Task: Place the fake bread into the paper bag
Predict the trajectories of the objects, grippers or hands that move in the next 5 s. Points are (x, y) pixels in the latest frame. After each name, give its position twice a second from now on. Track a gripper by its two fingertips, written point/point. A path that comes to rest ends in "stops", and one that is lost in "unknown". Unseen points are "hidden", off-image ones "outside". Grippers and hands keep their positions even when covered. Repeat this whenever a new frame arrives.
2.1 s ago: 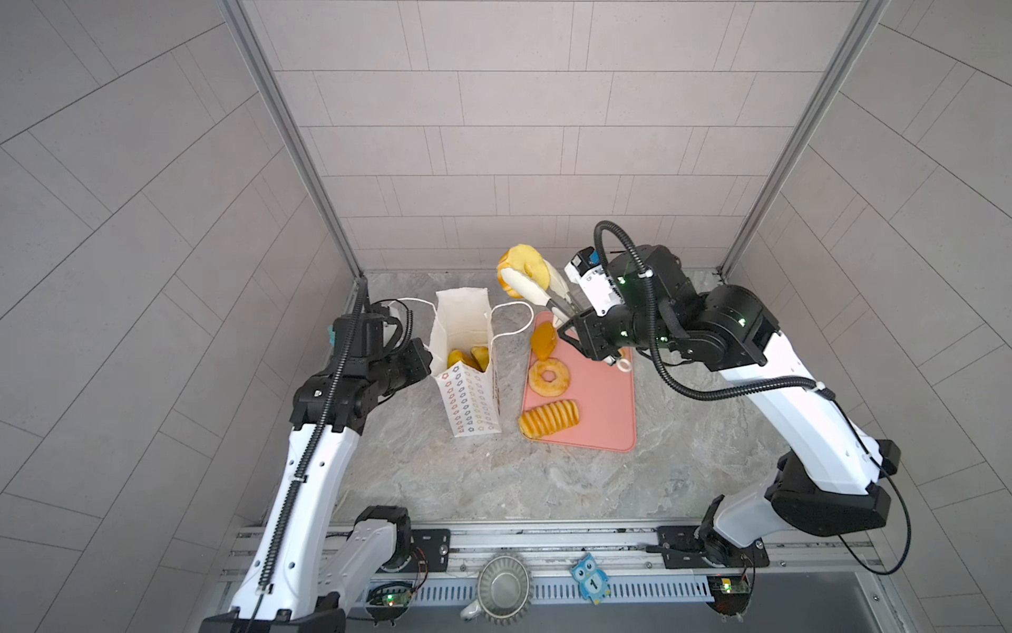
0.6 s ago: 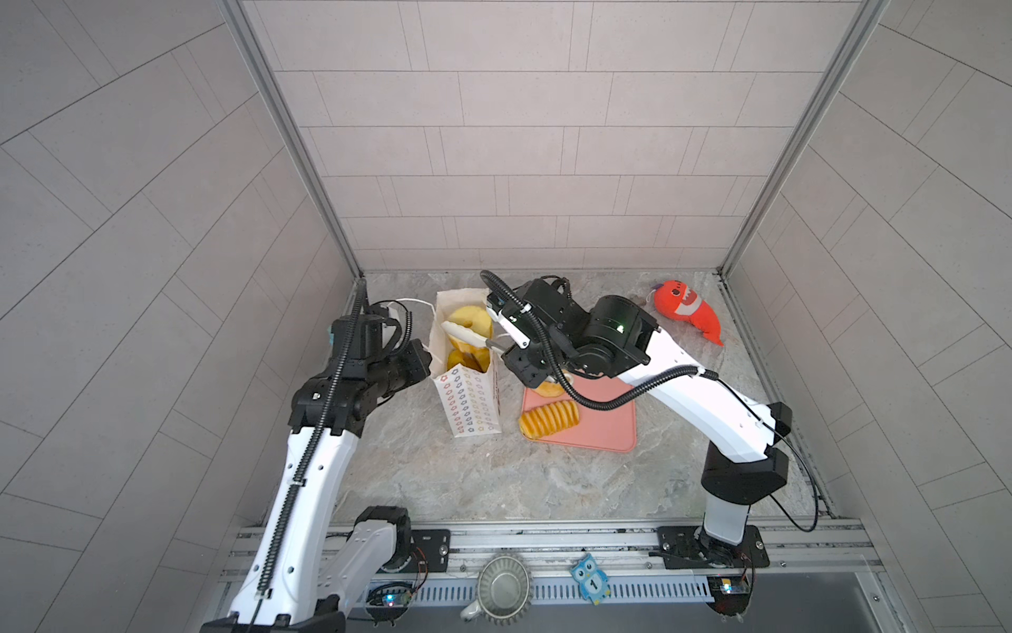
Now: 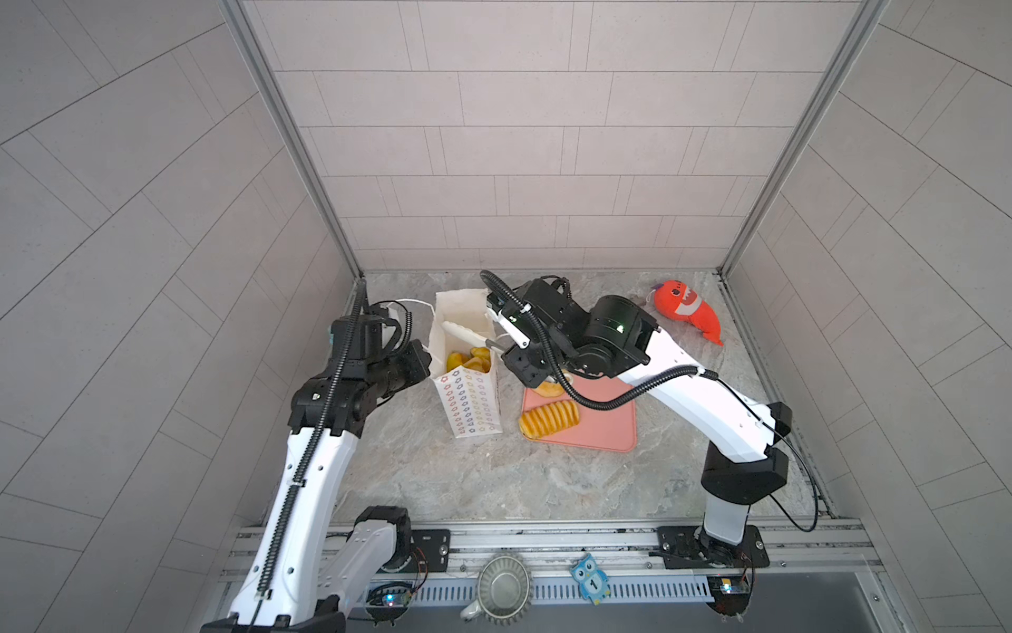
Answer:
white-tipped tongs: (500, 343) (512, 331) (560, 305) (598, 307) (595, 316) (583, 328) (579, 341) (575, 350) (570, 349) stops
right gripper: (501, 354)/(519, 339) (512, 340)/(530, 324) (555, 307)/(576, 297) (591, 308)/(612, 300) (589, 317)/(608, 310) (577, 329)/(595, 323) (572, 340)/(589, 333) (568, 347)/(584, 341) (564, 347)/(580, 340) (560, 345)/(575, 339) (558, 346)/(570, 340)

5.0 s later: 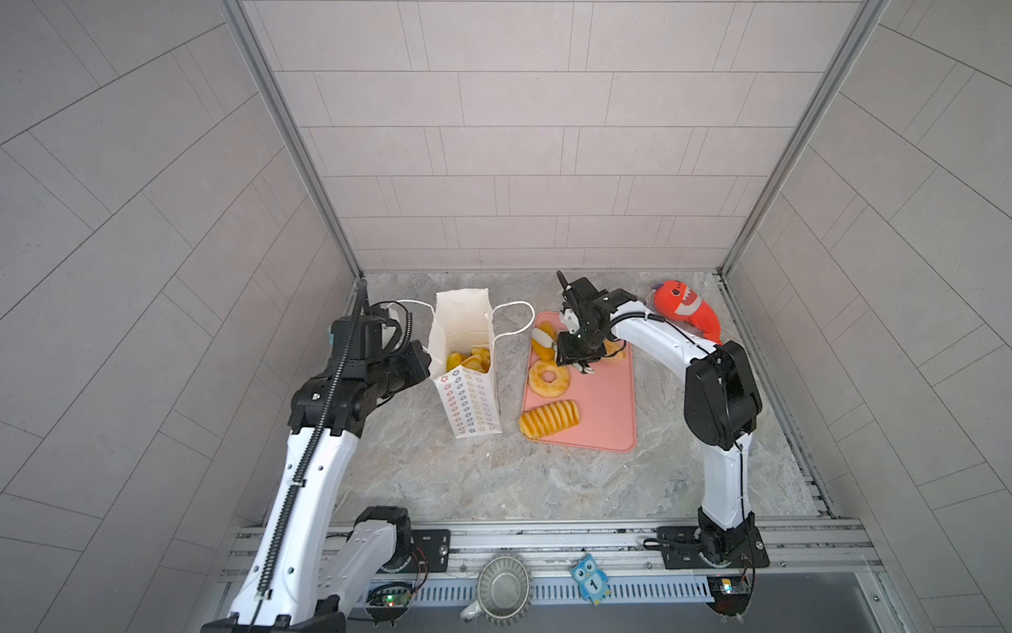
orange oval bread: (544, 340) (548, 338) (561, 329) (573, 310) (584, 291) (581, 275) (574, 261) (524, 266) (483, 286) (466, 305) (463, 313)
white-tipped tongs: (564, 348) (571, 347) (587, 338) (601, 325) (615, 310) (615, 300) (611, 291) (567, 295) (527, 308) (508, 325) (500, 330)
right gripper: (558, 347)/(569, 340) (566, 343)/(577, 337) (581, 335)/(592, 329) (595, 324)/(607, 317) (609, 312)/(621, 305) (608, 305)/(622, 297) (603, 299)/(619, 290) (562, 305)/(576, 294) (525, 322)/(540, 310) (509, 336)/(522, 324) (501, 340)/(513, 329)

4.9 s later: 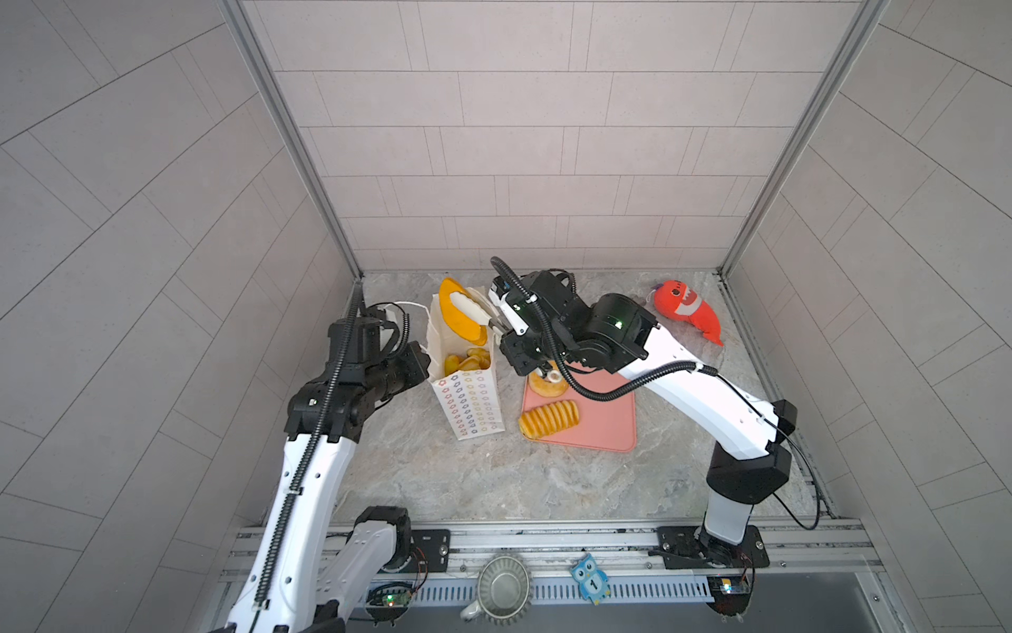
orange oval bread: (462, 312) (466, 318) (471, 318) (460, 350) stops
white-tipped tongs: (500, 329) (501, 333) (503, 334) (504, 329) (504, 321) (531, 305) (560, 302) (592, 316) (621, 329) (618, 347) (613, 347)
right gripper: (501, 339)/(514, 328) (499, 342)/(512, 331) (500, 342)/(512, 331) (496, 342)/(514, 328) (500, 334)/(517, 320) (525, 314)/(545, 302) (553, 307)/(573, 297) (584, 320)/(603, 311) (613, 332)/(631, 324) (607, 345)/(625, 337) (604, 342)/(620, 335)

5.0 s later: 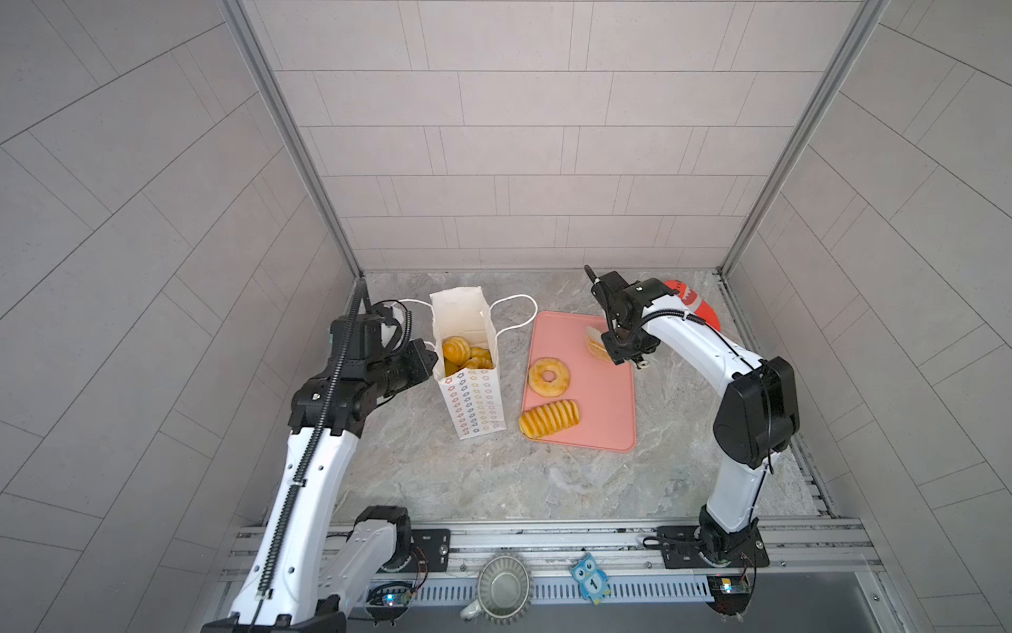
sesame bun: (604, 347) (604, 347) (604, 347) (604, 346) (605, 337) (607, 320) (608, 302) (613, 284) (616, 259) (599, 247) (559, 250)
white-tipped tongs: (613, 347) (611, 345) (610, 345) (610, 344) (614, 338) (622, 325) (629, 313) (635, 301) (640, 281) (629, 271) (594, 275)
right gripper: (604, 342)/(620, 335) (602, 341)/(618, 334) (601, 340)/(615, 334) (601, 340)/(612, 333) (605, 333)/(616, 327) (613, 322)/(624, 315) (621, 310)/(632, 304) (629, 303)/(640, 296) (632, 289)/(646, 280) (620, 284)/(636, 273) (587, 291)/(604, 280)

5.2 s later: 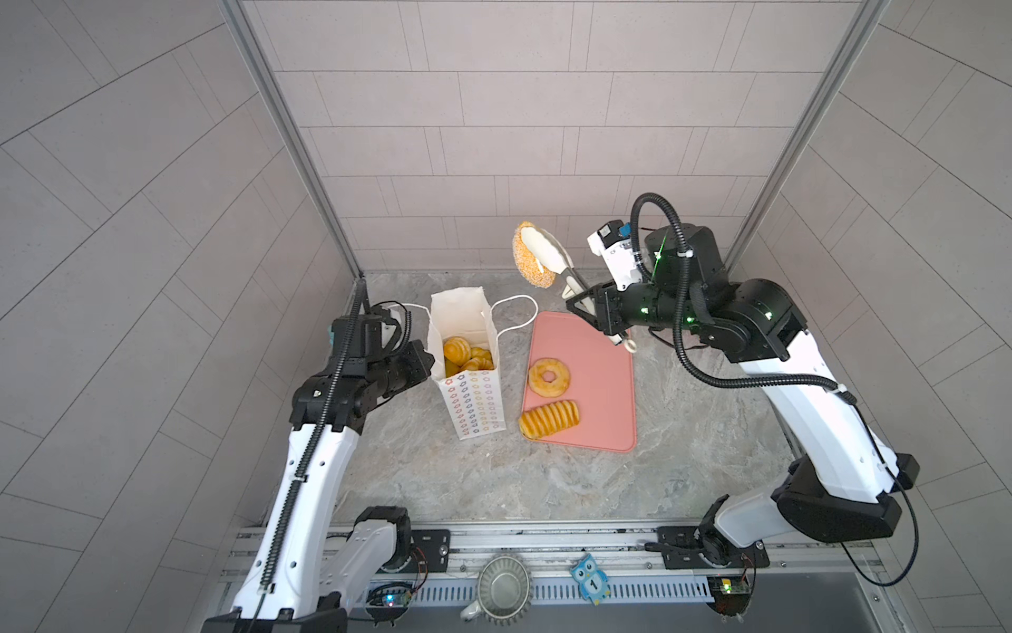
sesame bun: (536, 255) (482, 283) (472, 299) (462, 315) (467, 339) (473, 358) hidden hidden hidden hidden hidden
white-tipped tongs: (574, 280) (523, 305) (510, 319) (496, 333) (493, 339) (496, 336) (511, 314) (549, 300) (606, 298) (604, 335) (601, 359)
right gripper: (568, 298)/(585, 286) (520, 323)/(536, 310) (507, 333)/(522, 321) (494, 343)/(507, 332) (490, 349)/(506, 336) (493, 348)/(512, 332) (508, 329)/(527, 314) (545, 316)/(565, 301) (598, 312)/(619, 299) (599, 343)/(618, 331) (595, 363)/(613, 353)

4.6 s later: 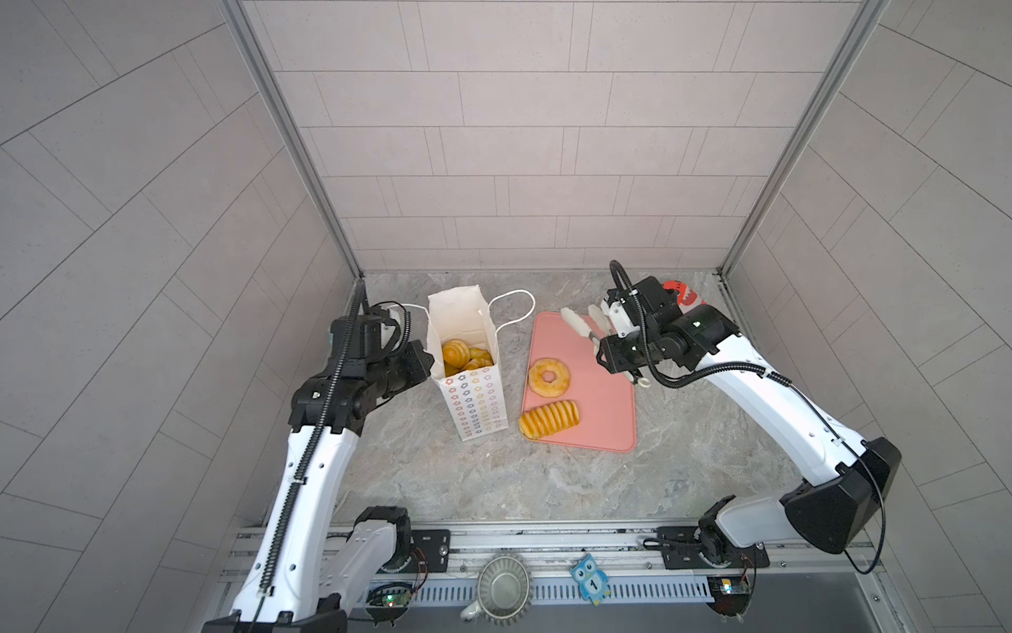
ring-shaped bread: (549, 377) (549, 377) (549, 377) (549, 377) (549, 377) (552, 372) (563, 357) (574, 334) (582, 306) (586, 285) (588, 266)
white-tipped tongs: (602, 340) (601, 362) (592, 373) (584, 384) (581, 385) (585, 381) (597, 371) (610, 353) (621, 330) (629, 313) (632, 300)
right gripper: (598, 348)/(617, 335) (595, 366)/(612, 356) (585, 373)/(601, 364) (575, 381)/(591, 373) (572, 381)/(585, 374) (575, 379)/(586, 372) (587, 369)/(598, 363) (601, 354)/(612, 347) (615, 335)/(627, 327) (622, 321)/(635, 313) (625, 311)/(639, 302)

